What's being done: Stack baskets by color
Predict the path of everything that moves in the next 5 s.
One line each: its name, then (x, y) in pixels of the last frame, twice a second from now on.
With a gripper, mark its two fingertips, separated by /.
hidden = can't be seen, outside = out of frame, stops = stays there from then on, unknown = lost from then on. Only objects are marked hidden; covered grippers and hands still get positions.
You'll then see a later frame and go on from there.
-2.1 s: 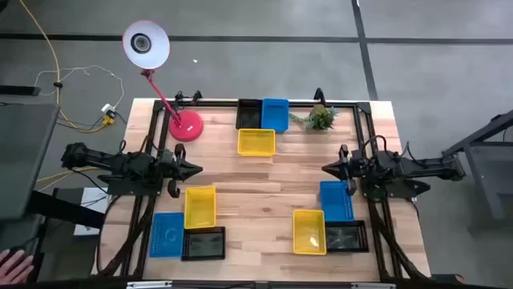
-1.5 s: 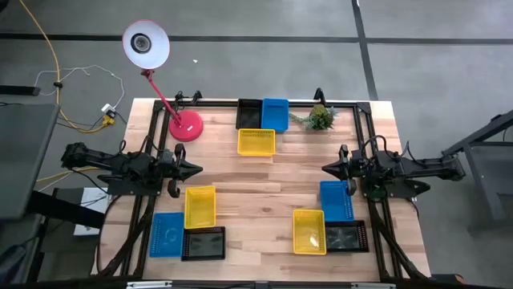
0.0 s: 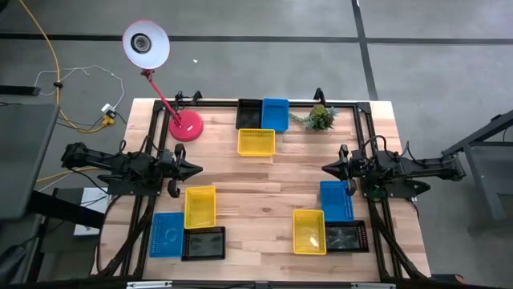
robot's right gripper: (321, 169)/(321, 169) (321, 169)/(321, 169) (321, 169)/(321, 169) (321, 169)/(321, 169) (321, 169)/(321, 169) (350, 128)/(350, 128) (305, 129)/(305, 128) (281, 121)/(291, 120) (281, 120)/(291, 121) (285, 119)/(288, 119) (285, 123)/(286, 123)

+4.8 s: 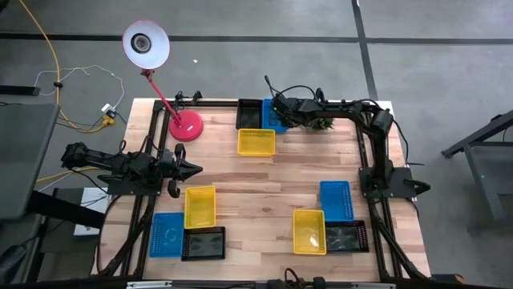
blue plastic basket: (275, 116) (284, 122) (293, 128) (304, 141) (318, 163) (331, 185) (333, 192) (328, 187) (325, 184) stops
blue plastic basket: (337, 201) (337, 201) (337, 201) (337, 201) (337, 201) (337, 201) (334, 197) (329, 191) (326, 186) stops
robot's right gripper: (286, 123)/(286, 123) (285, 117)/(285, 117) (300, 108)/(300, 108) (324, 159)/(324, 159) (354, 197)/(354, 197) (356, 198)/(356, 198) (351, 200)/(351, 200) (343, 192)/(343, 192) (336, 189)/(336, 189) (336, 185)/(343, 185) (336, 175)/(347, 176)

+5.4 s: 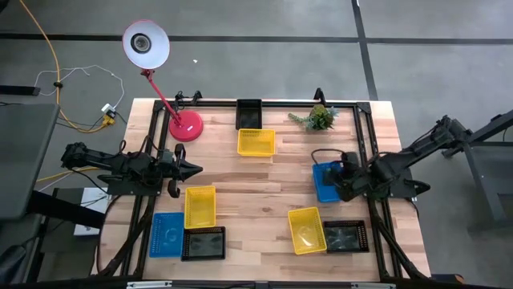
blue plastic basket: (167, 234) (167, 234) (167, 234) (167, 234) (167, 234) (167, 234) (167, 234) (167, 234) (162, 235) (191, 219) (256, 193)
robot's left gripper: (203, 170)/(203, 170) (203, 170)/(203, 170) (193, 158)/(193, 158) (197, 152)/(197, 153) (212, 153)/(212, 164) (201, 181)/(201, 193) (171, 207)/(169, 220) (170, 206)/(170, 217) (165, 221)/(165, 222) (183, 198)/(183, 198) (261, 164)/(261, 164)
robot's right gripper: (324, 175)/(330, 175) (291, 175)/(291, 174) (286, 164)/(286, 164) (285, 150)/(285, 150) (285, 155)/(285, 155) (285, 156)/(285, 156) (284, 157)/(284, 157) (285, 156)/(285, 156) (284, 156)/(284, 156) (288, 142)/(288, 142) (308, 118)/(308, 118)

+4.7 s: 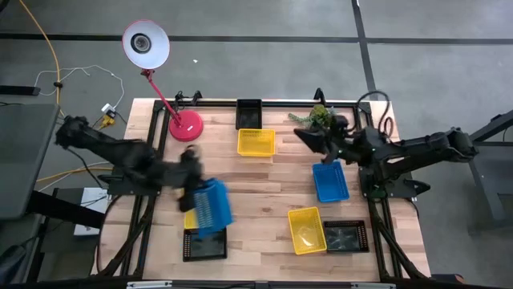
blue plastic basket: (212, 208) (286, 183) (321, 182) (328, 182) stops
robot's left gripper: (211, 185)/(211, 185) (284, 159)/(284, 159) (314, 166)/(314, 166) (318, 164)/(318, 164) (319, 162)/(319, 163) (319, 157)/(321, 165) (281, 131)/(283, 140) (230, 137)/(231, 139) (206, 142)/(206, 142) (211, 147)/(211, 147) (213, 148)/(213, 148)
robot's right gripper: (295, 130)/(295, 130) (312, 115)/(312, 115) (311, 115)/(311, 115) (310, 116)/(310, 116) (309, 117)/(309, 117) (306, 118)/(306, 118) (305, 119)/(305, 119) (294, 124)/(294, 124) (290, 129)/(290, 129) (286, 132)/(286, 132) (263, 119)/(271, 116)

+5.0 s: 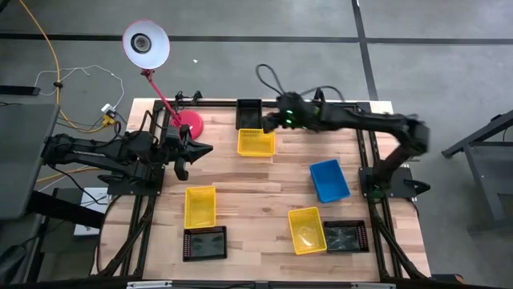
black plastic basket: (249, 114) (249, 114) (252, 116) (255, 108) (276, 115) (294, 123) (294, 126) (293, 130) (302, 153) (342, 217) (351, 230)
robot's right gripper: (263, 119)/(271, 116) (256, 121)/(266, 119) (263, 122)/(266, 121) (265, 112)/(265, 112) (290, 115)/(290, 115) (308, 126)/(308, 126) (305, 129)/(305, 129) (304, 130)/(304, 130) (309, 144)/(309, 144) (359, 206)/(359, 206) (354, 217)/(354, 217)

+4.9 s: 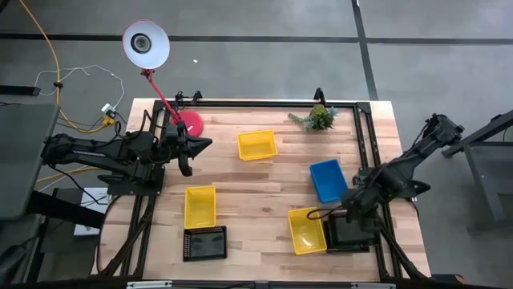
black plastic basket: (352, 230) (347, 233) (345, 232) (342, 232) stops
robot's right gripper: (358, 213)/(358, 213) (350, 218)/(350, 218) (345, 218)/(345, 218) (346, 221)/(346, 215) (346, 221)/(345, 213) (306, 201)/(306, 201) (291, 164)/(291, 164) (289, 167)/(289, 167) (290, 166)/(290, 166) stops

